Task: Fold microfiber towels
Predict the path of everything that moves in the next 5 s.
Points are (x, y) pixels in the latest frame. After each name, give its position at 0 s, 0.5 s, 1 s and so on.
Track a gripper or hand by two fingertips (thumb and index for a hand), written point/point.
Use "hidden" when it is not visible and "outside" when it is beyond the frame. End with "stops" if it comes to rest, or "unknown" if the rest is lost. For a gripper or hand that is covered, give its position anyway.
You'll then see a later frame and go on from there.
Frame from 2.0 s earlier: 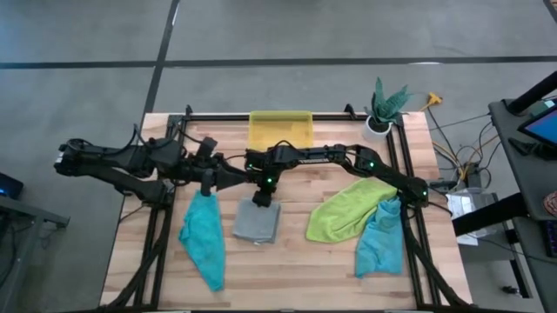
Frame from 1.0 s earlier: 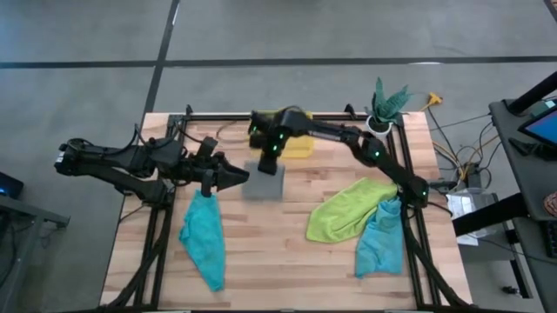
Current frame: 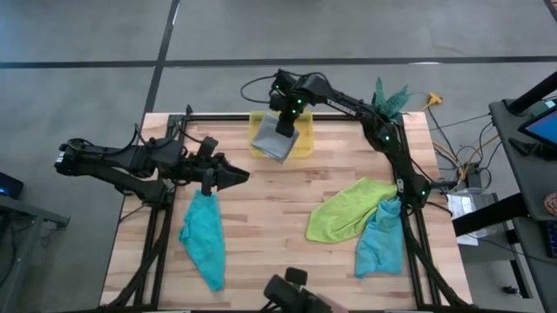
gray folded towel: (275, 138) (276, 134) (272, 127) stops
hand on the right: (316, 308)/(317, 295) (312, 298)/(312, 283) (305, 287)/(298, 274) (305, 290)/(298, 276) (303, 289)/(294, 273) (305, 293)/(297, 278) (308, 308)/(306, 294) outside outside outside outside
robot's left gripper: (250, 174)/(250, 178) (250, 173)/(250, 175) (250, 172)/(250, 175) (250, 172)/(250, 175) (250, 172)/(249, 175) (250, 172)/(249, 175) (250, 172)/(249, 174) (250, 172)/(249, 174) (249, 172)/(249, 175) (246, 174)/(245, 177) (243, 139)/(246, 142)
robot's right gripper: (281, 124)/(281, 124) (280, 123)/(280, 123) (274, 116)/(274, 116) (275, 122)/(275, 122) (271, 115)/(271, 114) (269, 116)/(270, 112) (272, 123)/(272, 123) (272, 127)/(272, 127) (269, 133)/(269, 133) (266, 135)/(266, 135) (283, 107)/(283, 107)

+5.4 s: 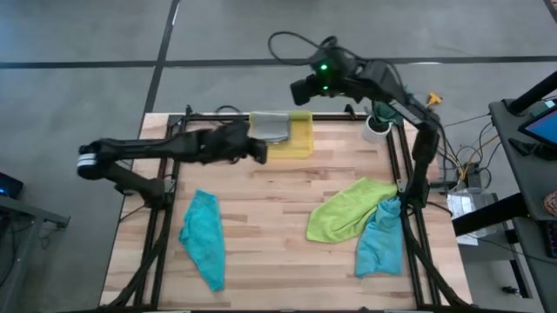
gray folded towel: (269, 127) (270, 127) (270, 127) (270, 127) (270, 127) (270, 128) (271, 129) (271, 131) (272, 133) (273, 136) (273, 138)
robot's left gripper: (265, 141)/(265, 141) (272, 131)/(272, 131) (271, 130)/(271, 130) (263, 133)/(263, 133) (263, 133)/(263, 133) (265, 135)/(265, 135) (266, 140)/(266, 140) (266, 134)/(266, 134) (265, 136)/(265, 136) (268, 143)/(268, 143) (265, 146)/(265, 146)

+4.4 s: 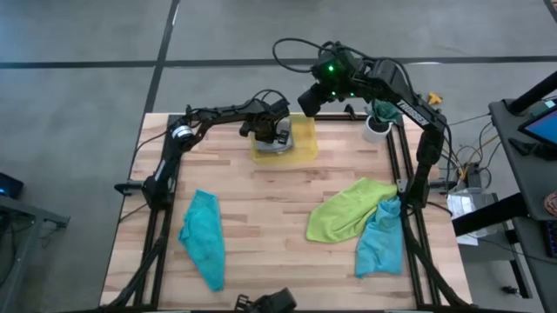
gray folded towel: (273, 136) (273, 138) (273, 140) (273, 141) (275, 145) (275, 148) stops
robot's left gripper: (268, 143)/(268, 143) (265, 146)/(265, 146) (267, 145)/(267, 145) (267, 142)/(267, 142) (269, 150)/(269, 150) (271, 155)/(271, 155) (278, 142)/(278, 142) (285, 146)/(285, 146) (286, 152)/(286, 152) (286, 157)/(286, 157) (286, 157)/(286, 157)

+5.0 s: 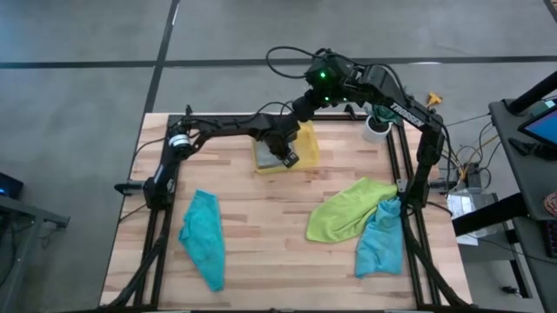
gray folded towel: (273, 150) (273, 150) (273, 150) (273, 149) (272, 145) (269, 136) stops
yellow plastic bin: (286, 147) (286, 147) (286, 147) (286, 147) (283, 142) (280, 135) stops
robot's left gripper: (286, 157)/(286, 157) (287, 144)/(287, 144) (286, 156)/(286, 156) (292, 170)/(292, 170) (286, 166)/(286, 166) (278, 156)/(278, 156) (281, 149)/(281, 149) (269, 155)/(269, 155) (245, 157)/(245, 157) (212, 202)/(214, 204) (183, 209)/(193, 217)
robot's right gripper: (303, 99)/(303, 99) (304, 99)/(304, 99) (310, 91)/(310, 91) (310, 94)/(310, 94) (311, 99)/(311, 99) (311, 99)/(311, 98) (313, 97)/(313, 97) (320, 91)/(320, 90) (307, 116)/(307, 116) (297, 151)/(297, 151) (300, 155)/(300, 155)

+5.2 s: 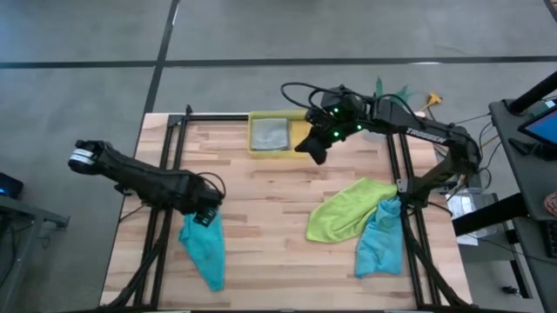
teal towel: (205, 237) (205, 237) (204, 238) (206, 242) (218, 242) (253, 216) (271, 192) (284, 171) (292, 159) (292, 162) (287, 160)
robot's left gripper: (184, 212)/(196, 219) (179, 215)/(190, 223) (186, 220)/(195, 228) (191, 227)/(192, 228) (222, 225)/(222, 225) (262, 194)/(262, 194) (289, 166)/(289, 166) (293, 141)/(293, 141) (292, 137)/(292, 137) (288, 134)/(288, 134) (281, 132)/(281, 132)
robot's right gripper: (295, 151)/(295, 151) (286, 147)/(286, 147) (284, 151)/(284, 151) (285, 157)/(285, 157) (288, 160)/(288, 160) (297, 165)/(297, 165) (314, 173)/(315, 171) (307, 183)/(311, 168) (311, 156)/(318, 143) (317, 150)/(319, 147) (319, 151)/(322, 144)

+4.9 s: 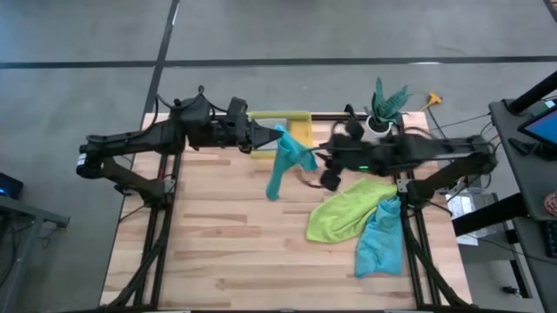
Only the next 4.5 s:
teal towel: (288, 160) (282, 160) (283, 160) (277, 163) (278, 164) (273, 164) (271, 156) stops
robot's left gripper: (283, 133)/(283, 133) (277, 133)/(277, 133) (275, 133)/(275, 132) (271, 135)/(271, 135) (267, 141)/(267, 140) (267, 139)/(267, 139) (265, 127)/(265, 127) stops
robot's right gripper: (316, 152)/(319, 146) (318, 175)/(318, 160) (306, 180)/(304, 165) (308, 171)/(307, 162) (314, 161)/(314, 160) (323, 164)/(323, 162) (313, 178)/(312, 165) (310, 176)/(309, 161) (300, 182)/(299, 169) (300, 171)/(300, 161)

